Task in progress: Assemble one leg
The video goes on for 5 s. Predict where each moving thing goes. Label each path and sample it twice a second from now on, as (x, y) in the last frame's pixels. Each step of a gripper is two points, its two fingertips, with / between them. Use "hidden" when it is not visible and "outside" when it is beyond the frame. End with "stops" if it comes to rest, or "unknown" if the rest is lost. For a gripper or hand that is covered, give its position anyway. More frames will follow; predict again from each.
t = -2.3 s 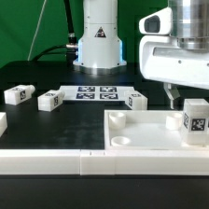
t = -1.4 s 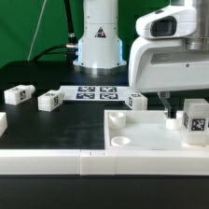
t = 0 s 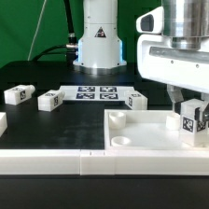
gripper: (183, 113)/(198, 118) (186, 112)/(194, 118) (184, 109)/(196, 120) (174, 107)/(207, 119) (174, 110)/outside (170, 116)/outside (179, 116)/(203, 114) (181, 115)/(201, 117) (184, 114)/(200, 119) (190, 114)/(198, 121) (193, 114)/(197, 121)

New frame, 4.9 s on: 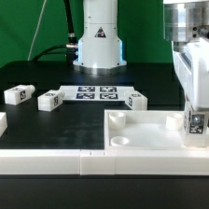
white table leg with markers: (195, 124) (195, 124) (195, 124) (195, 124) (195, 124) (194, 124) (194, 124) (194, 124) (195, 124) (192, 124) (188, 124)
gripper: (193, 114)/(197, 121) (187, 110)/(205, 125) (181, 112)/outside (176, 116)/outside (174, 118)/outside (185, 118)/(204, 118) (186, 116)/(205, 120) (189, 116)/(201, 121) (196, 115)/(199, 122) (193, 115)/(193, 122) (191, 115)/(191, 122)

